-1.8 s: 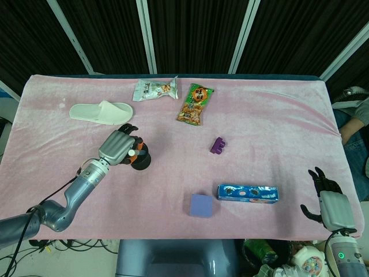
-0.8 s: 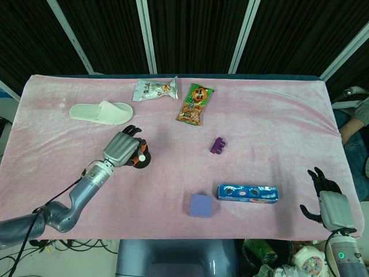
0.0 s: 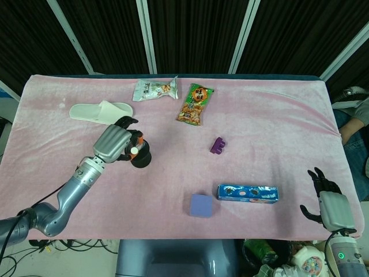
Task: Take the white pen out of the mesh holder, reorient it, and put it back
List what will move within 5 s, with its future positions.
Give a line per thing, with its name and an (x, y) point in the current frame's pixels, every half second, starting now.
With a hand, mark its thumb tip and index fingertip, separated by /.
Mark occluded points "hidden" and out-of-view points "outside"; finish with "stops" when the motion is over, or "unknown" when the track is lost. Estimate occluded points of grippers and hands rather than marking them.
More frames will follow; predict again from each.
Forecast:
white pen with translucent cap: (137, 148) (147, 142) (156, 137) (163, 140) (169, 143) (160, 140) (151, 137) (160, 138) (163, 138) (153, 134) (163, 142)
left robot hand: (137, 152)/(141, 143) (147, 146)/(150, 137) (158, 140)/(160, 132) (165, 144)/(166, 135) (171, 147)/(172, 138) (159, 146)/(163, 134) (147, 143)/(153, 130) (160, 143)/(163, 133) (164, 144)/(164, 134) (152, 140)/(155, 128) (161, 147)/(166, 136)

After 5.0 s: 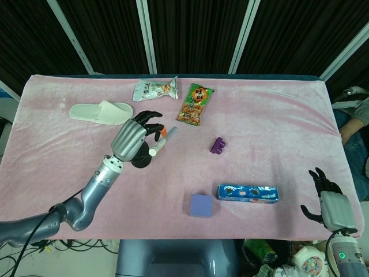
white pen with translucent cap: (163, 142) (169, 145) (159, 145) (164, 143) (149, 137) (134, 139) (131, 143) (134, 148) (136, 148) (138, 150) (141, 152)
left robot hand: (161, 147)/(166, 136) (171, 151)/(172, 140) (161, 150)/(161, 141) (167, 147)/(167, 137) (152, 141)/(152, 132) (136, 143)/(136, 135) (132, 147)/(132, 139) (135, 152)/(135, 143) (136, 152)/(137, 144) (137, 153)/(138, 144) (140, 155)/(141, 147)

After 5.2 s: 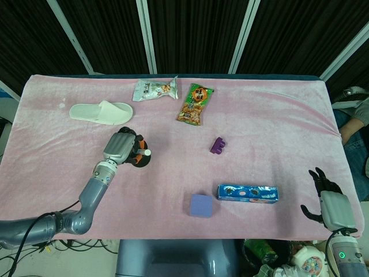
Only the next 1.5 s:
left robot hand: (141, 155)/(142, 148) (140, 154)/(145, 141) (131, 144)/(136, 128) (74, 158)/(76, 132)

